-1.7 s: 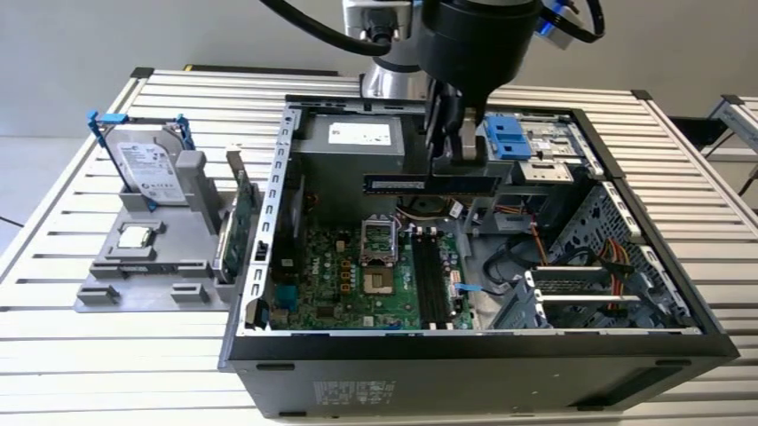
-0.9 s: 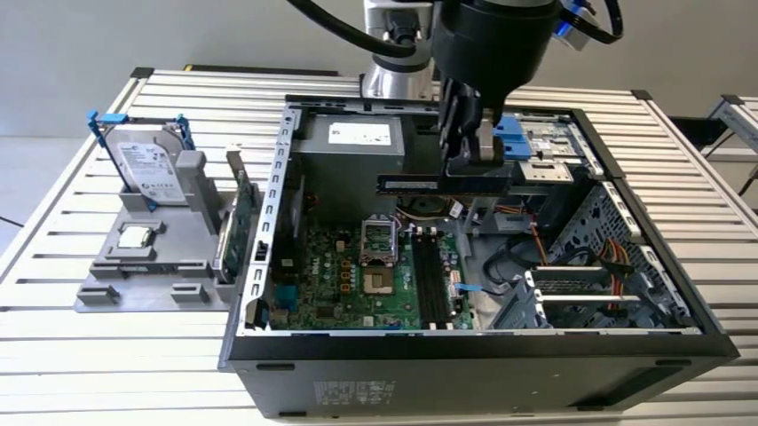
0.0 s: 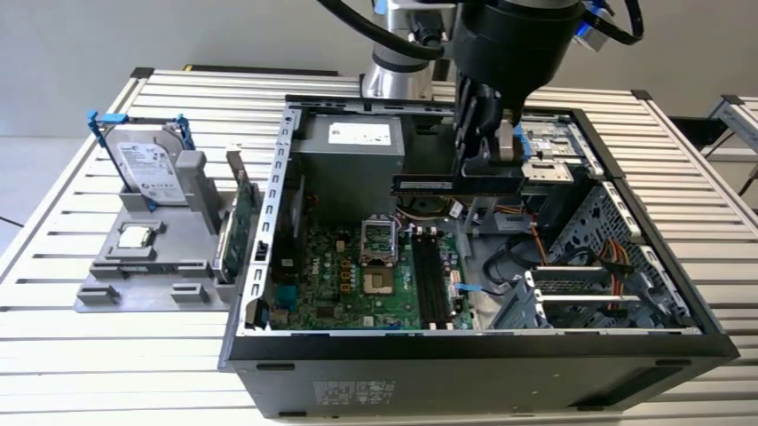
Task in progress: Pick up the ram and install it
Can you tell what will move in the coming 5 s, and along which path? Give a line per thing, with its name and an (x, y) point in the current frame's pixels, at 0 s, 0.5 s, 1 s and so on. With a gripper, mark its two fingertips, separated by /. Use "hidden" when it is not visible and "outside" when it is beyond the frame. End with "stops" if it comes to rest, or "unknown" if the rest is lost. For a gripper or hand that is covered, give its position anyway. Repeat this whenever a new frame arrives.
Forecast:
black RAM stick: (458, 186) (466, 186) (474, 186) (480, 186) (484, 186) (487, 186) (490, 186) (494, 186) (496, 186) stops
gripper: (463, 184)/(463, 184) (471, 184)/(471, 184) (479, 184)/(479, 184) (484, 184)/(484, 184) (487, 184)/(487, 184) (492, 184)/(492, 184) (496, 184)/(496, 184) (498, 184)/(498, 184) (499, 184)/(499, 184) stops

